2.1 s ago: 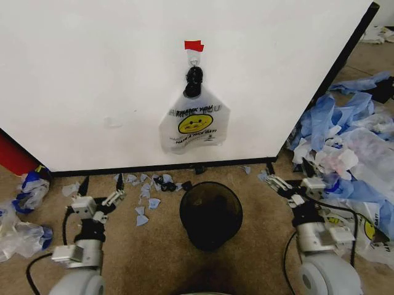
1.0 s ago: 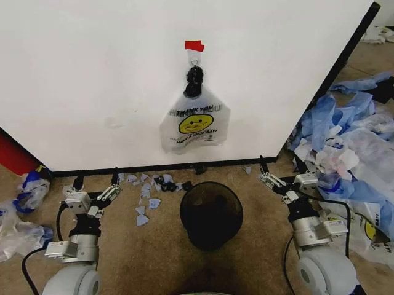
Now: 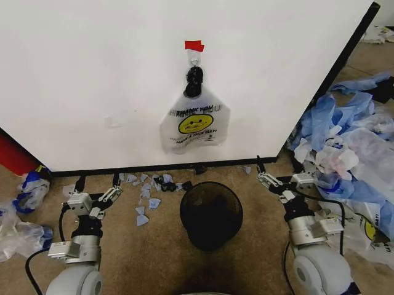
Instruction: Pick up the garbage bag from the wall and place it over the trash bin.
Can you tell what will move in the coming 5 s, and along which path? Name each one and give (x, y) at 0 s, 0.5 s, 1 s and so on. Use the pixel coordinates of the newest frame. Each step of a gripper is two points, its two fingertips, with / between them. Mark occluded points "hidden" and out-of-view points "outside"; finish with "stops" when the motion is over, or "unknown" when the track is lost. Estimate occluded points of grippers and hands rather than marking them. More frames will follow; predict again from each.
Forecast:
robot's left gripper: (86, 173)/(116, 169) (93, 177)/(121, 174) (90, 181)/(119, 177) (90, 183)/(119, 179) (88, 186)/(116, 181) (88, 188)/(117, 183) (90, 188)/(118, 183) (91, 190)/(119, 185) stops
robot's right gripper: (287, 156)/(259, 157) (243, 146)/(226, 140) (218, 110)/(205, 100) (206, 102)/(193, 91) (197, 98)/(184, 87) (197, 94)/(184, 83) (194, 93)/(181, 82) (196, 91)/(183, 79) (192, 89)/(182, 80) (192, 87)/(188, 84) (191, 88)/(191, 88)

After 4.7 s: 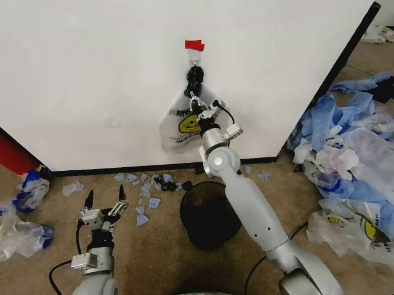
translucent smiley plastic bag with blue handles: (195, 122) (195, 122) (195, 122) (194, 124) (192, 133) (201, 127) (205, 123) (208, 120) (210, 122) (211, 127) (214, 132)
robot's left gripper: (93, 190)/(121, 185) (93, 191)/(121, 185) (94, 190)/(121, 185) (94, 189)/(121, 184) (92, 188)/(120, 183) (90, 187)/(118, 183) (88, 186)/(116, 182) (87, 186)/(115, 181) (85, 186)/(114, 181) (82, 186)/(111, 181) (79, 186)/(108, 181)
robot's right gripper: (192, 87)/(191, 86) (191, 89)/(191, 89) (197, 96)/(196, 96) (198, 110)/(198, 110) (202, 132)/(202, 132) (209, 144)/(209, 144) (214, 152)/(214, 152) (218, 162)/(218, 162) (224, 167)/(224, 167) (231, 178)/(231, 178) (233, 188)/(233, 188)

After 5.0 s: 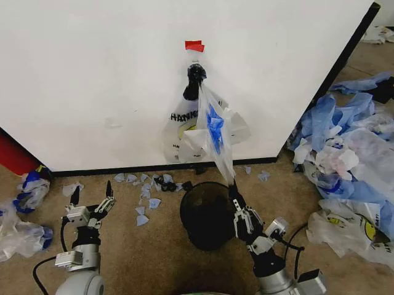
translucent smiley plastic bag with blue handles: (214, 132) (217, 132) (217, 136) (215, 138) (214, 141) (212, 142) (211, 137) (209, 132) (207, 128) (204, 128) (201, 129)
robot's left gripper: (79, 186)/(108, 181) (78, 187)/(107, 182) (78, 188)/(106, 183) (78, 190)/(106, 184) (78, 191)/(106, 185) (78, 192)/(106, 186) (80, 193)/(108, 187) (78, 188)/(107, 182) (82, 180)/(111, 175) (87, 151)/(116, 148) (121, 138)/(147, 139)
robot's right gripper: (233, 188)/(233, 188) (236, 196)/(236, 196) (235, 205)/(235, 205) (234, 211)/(234, 211) (233, 214)/(233, 214) (233, 218)/(233, 218) (229, 205)/(229, 205) (219, 182)/(219, 182) (216, 163)/(216, 164) (209, 166)/(209, 166) (197, 170)/(197, 170)

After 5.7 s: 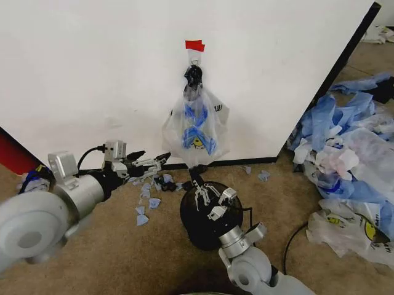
robot's left gripper: (145, 152)/(169, 153) (152, 137)/(176, 140) (169, 135)/(191, 136) (169, 142)/(190, 144) (175, 139)/(196, 141) (184, 144)/(204, 147) (193, 138)/(215, 143) (188, 140)/(209, 144) (176, 140)/(198, 144) (168, 142)/(189, 146) (168, 141)/(190, 145)
robot's right gripper: (192, 172)/(192, 172) (185, 177)/(185, 177) (182, 182)/(182, 182) (183, 182)/(183, 182) (183, 181)/(183, 181) (182, 180)/(182, 180) (187, 180)/(187, 180) (186, 181)/(186, 181) (182, 183)/(182, 183) (179, 183)/(179, 183) (177, 183)/(177, 183)

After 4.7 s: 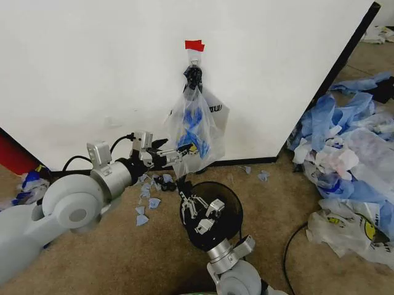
robot's left gripper: (168, 139)/(190, 144) (168, 140)/(188, 144) (174, 140)/(191, 143) (174, 141)/(189, 144) (175, 141)/(190, 144) (176, 142)/(191, 145) (174, 143)/(188, 146) (178, 147)/(190, 150) (179, 148)/(182, 149) (173, 142)/(174, 142) (157, 138)/(157, 138)

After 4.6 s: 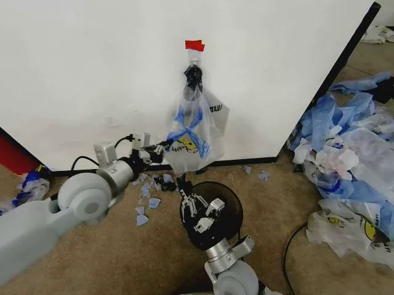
translucent smiley plastic bag with blue handles: (192, 135) (185, 135) (186, 134) (186, 134) (185, 133) (183, 133) stops
robot's left gripper: (170, 139)/(170, 139) (156, 138)/(156, 138) (152, 128)/(152, 128) (152, 131)/(152, 131) (151, 133)/(151, 133) (151, 136)/(151, 136) (153, 138)/(153, 138) (152, 139)/(153, 139) stops
robot's right gripper: (179, 180)/(179, 180) (182, 177)/(182, 177) (194, 175)/(193, 175) (198, 177)/(198, 177) (194, 180)/(190, 181) (195, 178)/(181, 186) (209, 152)/(187, 163) (198, 132)/(177, 142) (198, 137)/(178, 143) (193, 138)/(177, 142) (201, 141)/(186, 145)

